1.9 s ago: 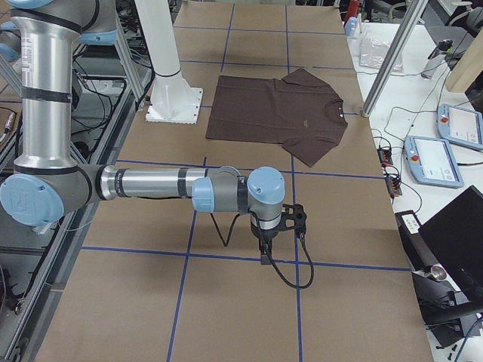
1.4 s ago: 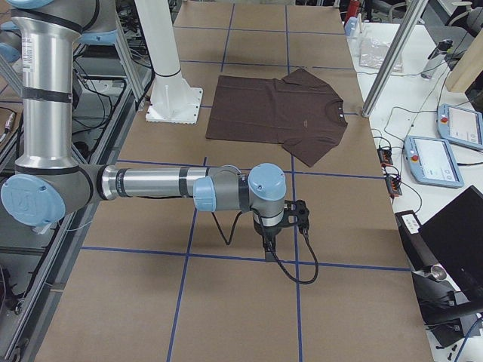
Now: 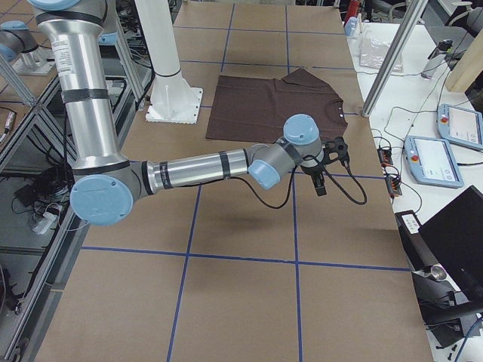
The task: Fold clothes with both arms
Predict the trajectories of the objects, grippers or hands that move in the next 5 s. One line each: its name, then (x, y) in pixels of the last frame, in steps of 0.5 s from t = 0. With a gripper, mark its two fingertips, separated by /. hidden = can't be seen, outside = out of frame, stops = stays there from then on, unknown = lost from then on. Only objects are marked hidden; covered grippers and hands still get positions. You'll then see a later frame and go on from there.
robot's right gripper: (316, 171)/(322, 194) (321, 141)/(324, 157) (314, 145)/(316, 156) (312, 155)/(314, 165) (310, 158)/(312, 168) (310, 158)/(312, 168) (309, 160)/(311, 167) (311, 160)/(311, 160) (315, 141)/(315, 141) (311, 125)/(311, 126) (309, 121)/(309, 124)

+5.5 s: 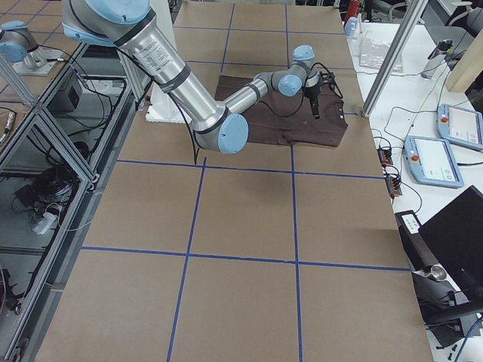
robot's left gripper: outside (303, 8)/(298, 13) (308, 35)/(307, 38) (306, 57)/(306, 60) (303, 66)/(303, 70) (302, 69)/(302, 73) (301, 70)/(302, 73) (301, 72)/(301, 74) (302, 74)/(302, 74) (306, 74)/(306, 74) (304, 79)/(304, 79)
robot's right gripper: (315, 107)/(316, 119) (316, 109)/(320, 124) (314, 130)/(321, 147) (314, 134)/(321, 152) stops

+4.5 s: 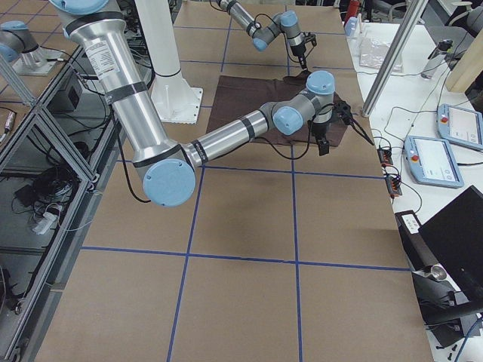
robot's left gripper: (306, 74)/(306, 74) (304, 79)/(304, 79) (300, 85)/(300, 85) (298, 80)/(298, 86) (288, 69)/(288, 76) (264, 64)/(263, 69) (237, 66)/(236, 71) (225, 74)/(225, 77) (223, 76)/(224, 79) stops
robot's right gripper: (314, 136)/(322, 154) (315, 136)/(322, 154) (315, 135)/(321, 153) (311, 129)/(317, 147) (281, 109)/(281, 126) (237, 102)/(233, 117) (221, 105)/(216, 120) stops

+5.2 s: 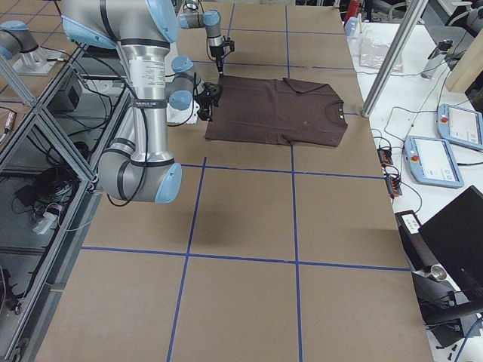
dark brown T-shirt: (275, 112) (275, 112) (275, 112) (275, 112) (275, 112) (270, 109) (261, 105) (252, 101) (260, 103) (270, 106) (278, 108)
robot's left gripper: (222, 79)/(222, 79) (221, 79)/(221, 79) (221, 79)/(221, 79) (221, 79)/(221, 79) (221, 79)/(221, 79) (221, 79)/(221, 79) (216, 69)/(216, 69) (205, 44)/(205, 44) (237, 46)/(237, 46) (272, 50)/(272, 50) (289, 63)/(289, 63)
robot's right gripper: (216, 108)/(211, 122) (212, 122)/(207, 132) (210, 129)/(206, 137) (210, 131)/(206, 139) (210, 133)/(206, 141) (209, 136)/(209, 136) (207, 125)/(207, 125) (198, 103)/(198, 103) (227, 95)/(226, 95) (266, 103)/(265, 103) (290, 121)/(289, 121)

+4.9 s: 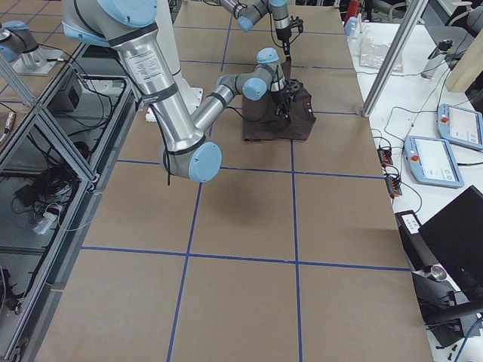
dark brown T-shirt: (278, 108) (279, 107) (280, 106) (280, 106) (280, 106) (280, 106) (280, 106) (280, 106) (285, 101) (291, 95) (297, 95)
robot's left gripper: (287, 60)/(287, 60) (296, 72)/(296, 72) (297, 74)/(298, 75) (296, 67)/(295, 74) (276, 60)/(275, 67) (259, 68)/(259, 71) (252, 74)/(253, 77) (251, 77)/(251, 78) (259, 73)/(259, 73) (292, 65)/(292, 65) (317, 67)/(317, 67)
robot's right gripper: (287, 118)/(286, 119) (297, 131)/(297, 132) (299, 134)/(298, 135) (301, 125)/(298, 135) (300, 119)/(296, 133) stops

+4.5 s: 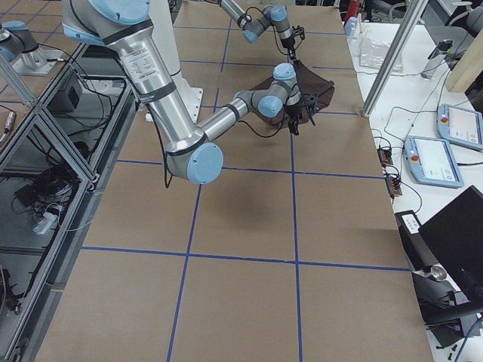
dark brown T-shirt: (291, 95) (297, 95) (303, 94) (304, 94) (304, 94) (304, 94) (304, 94) (302, 95) (291, 101) (280, 106) (274, 110)
robot's left gripper: (292, 65)/(292, 65) (317, 67)/(317, 67) (320, 62)/(320, 66) (316, 56)/(315, 63) stops
robot's right gripper: (300, 120)/(297, 134) (300, 119)/(296, 134) (295, 111)/(292, 126) (292, 107)/(289, 116) (291, 111)/(289, 117) (290, 114)/(289, 121) (289, 116)/(288, 122) (289, 118)/(288, 118) (286, 115)/(286, 115) (256, 116)/(256, 116) (239, 126)/(239, 126)

